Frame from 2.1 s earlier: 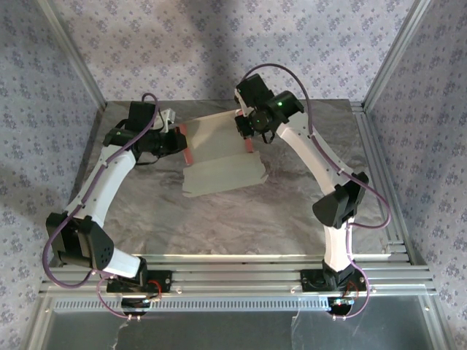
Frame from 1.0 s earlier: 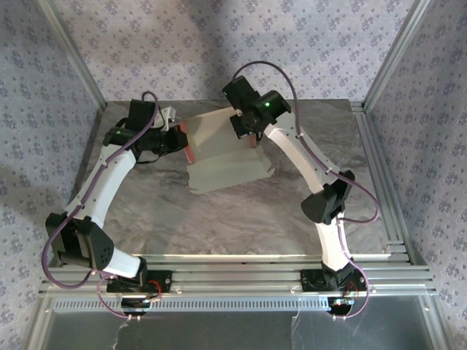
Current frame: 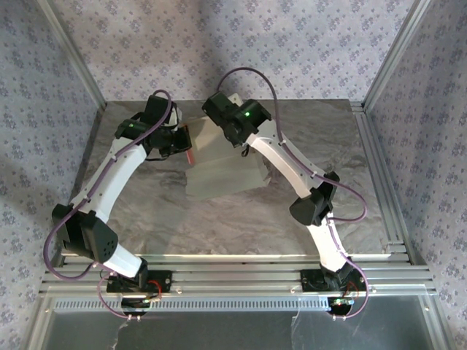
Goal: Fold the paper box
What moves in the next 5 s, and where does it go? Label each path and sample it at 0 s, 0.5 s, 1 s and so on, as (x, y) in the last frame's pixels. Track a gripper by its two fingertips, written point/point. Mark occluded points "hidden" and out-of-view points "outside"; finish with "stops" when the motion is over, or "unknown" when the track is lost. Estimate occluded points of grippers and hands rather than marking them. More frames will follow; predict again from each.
pink paper box: (223, 155) (224, 151) (224, 151) (225, 149) (226, 150) (224, 152) (222, 155) (222, 158) (222, 166) (221, 173) (216, 182)
robot's left gripper: (188, 145)/(188, 145) (189, 144)/(189, 144) (188, 143)/(188, 143) (189, 142)/(189, 142) (189, 143)/(189, 143) (187, 145)/(187, 145) (187, 147)/(187, 147) (187, 149)/(187, 149) (190, 163)/(191, 163) (194, 179)/(194, 179) (189, 179)/(189, 179)
robot's right gripper: (249, 128)/(249, 128) (249, 131)/(255, 129) (250, 136)/(257, 134) (250, 128)/(253, 127) (252, 128)/(252, 128) (250, 127)/(250, 126) (249, 128)/(249, 128) (249, 131)/(249, 131) (246, 144)/(259, 139) (247, 149)/(261, 145) (249, 155)/(262, 152)

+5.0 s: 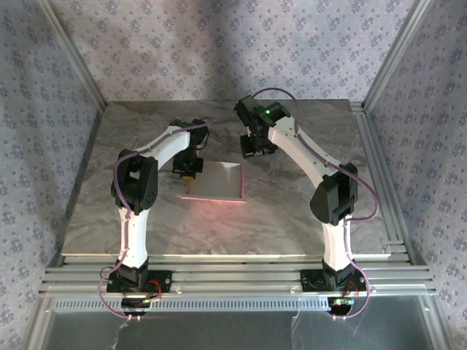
pink paper box: (216, 182) (215, 182) (215, 182) (215, 182) (215, 182) (218, 183) (221, 184) (219, 182) (224, 174) (231, 174) (231, 168)
robot's left gripper: (189, 179)/(189, 179) (189, 153)/(198, 154) (165, 133)/(174, 126) (191, 206)/(197, 187) (206, 206)/(209, 193) (196, 193)/(197, 192) (197, 173)/(197, 173) (207, 161)/(207, 162) (215, 156)/(215, 157) (223, 159)/(224, 159) (225, 157)/(225, 158)
robot's right gripper: (250, 155)/(262, 152) (245, 160)/(257, 156) (236, 158)/(247, 154) (241, 145)/(253, 143) (253, 153)/(265, 151) (256, 152)/(266, 151) (267, 152)/(277, 151) (276, 155)/(287, 156) (257, 172)/(269, 160) (252, 158)/(263, 146) (253, 152)/(256, 147)

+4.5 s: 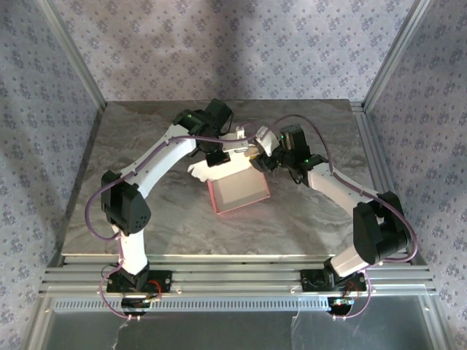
pink paper box: (231, 174) (231, 168) (230, 163) (230, 160) (230, 167) (230, 171) (230, 171) (231, 167) (231, 163) (228, 165) (226, 167)
robot's left gripper: (223, 159)/(224, 159) (225, 157)/(225, 157) (222, 140)/(227, 148) (173, 146)/(183, 148) (195, 141)/(201, 143) (200, 147)/(205, 149) (203, 151)/(207, 153) (204, 149)/(205, 149) (200, 144)/(200, 144) (199, 147)/(199, 146) (198, 148)/(199, 148)
robot's right gripper: (252, 157)/(263, 146) (253, 152)/(256, 148) (254, 151)/(254, 151) (256, 153)/(256, 153) (258, 162)/(258, 162) (256, 159)/(257, 159) (257, 160)/(257, 159) (257, 153)/(257, 153) (253, 145)/(253, 145) stops

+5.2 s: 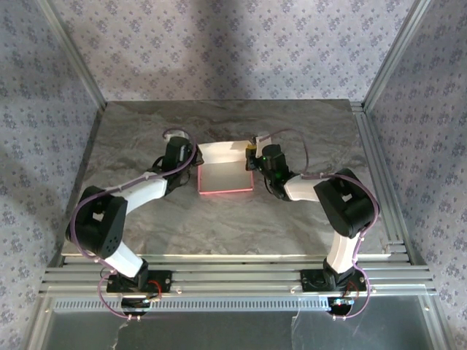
pink paper box: (225, 168) (223, 173) (220, 179) (222, 184) (225, 187) (228, 189) (230, 190) (230, 190) (230, 190) (230, 188) (230, 186)
robot's left gripper: (198, 150)/(198, 150) (195, 159)/(195, 159) (193, 166)/(193, 166) (192, 172)/(192, 172) (196, 178)/(196, 178) (201, 179)/(201, 179) (203, 178)/(203, 178) (203, 178)/(203, 178) (203, 178)/(203, 178) (202, 179)/(203, 179) (191, 187)/(199, 187)
robot's right gripper: (248, 148)/(249, 148) (246, 156)/(246, 156) (244, 163)/(244, 163) (243, 168)/(246, 167) (241, 173)/(251, 170) (248, 178)/(262, 176) (274, 173)/(283, 182) (246, 176)/(250, 190) (239, 174)/(240, 182) (238, 176)/(238, 177) (241, 183)/(241, 184)

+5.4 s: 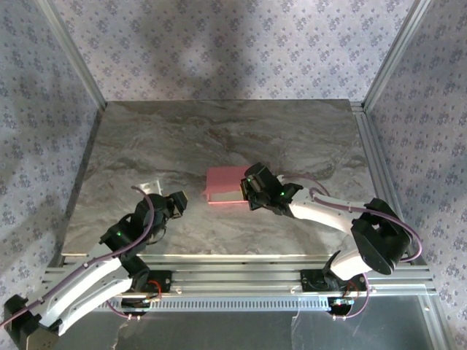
robot's left gripper: (173, 197)/(182, 194) (198, 191)/(206, 187) (206, 196)/(213, 191) (212, 193)/(215, 191) (208, 195)/(213, 192) (203, 186)/(209, 183) (208, 194)/(214, 191) (209, 204)/(215, 202) (210, 204)/(214, 202) (208, 201)/(211, 200) (207, 203)/(210, 202)
robot's right gripper: (243, 189)/(243, 189) (246, 193)/(247, 194) (249, 196)/(249, 196) (249, 197)/(249, 197) (248, 196)/(252, 202) (263, 180)/(271, 191) (263, 182)/(269, 185) (263, 191)/(268, 192) (266, 194)/(268, 194) (265, 189)/(273, 192) (258, 195)/(263, 196)

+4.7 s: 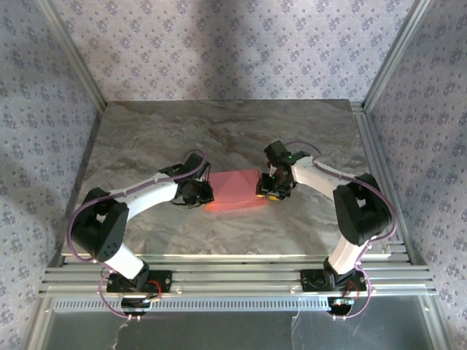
robot's left gripper: (208, 201)/(210, 200) (208, 202)/(209, 202) (209, 201)/(209, 201) (209, 201)/(209, 201) (212, 196)/(212, 196) (213, 197)/(213, 197) (205, 203)/(212, 199) (216, 208)/(222, 204) (220, 210)/(226, 207) (215, 209)/(222, 205) (213, 209)/(220, 205)
robot's right gripper: (260, 195)/(270, 197) (259, 195)/(262, 196) (260, 195)/(262, 196) (262, 194)/(267, 196) (268, 191)/(275, 195) (262, 189)/(267, 195) (272, 182)/(278, 187) (270, 189)/(278, 191) (265, 190)/(272, 192) (265, 186)/(273, 187) (262, 187)/(270, 188)

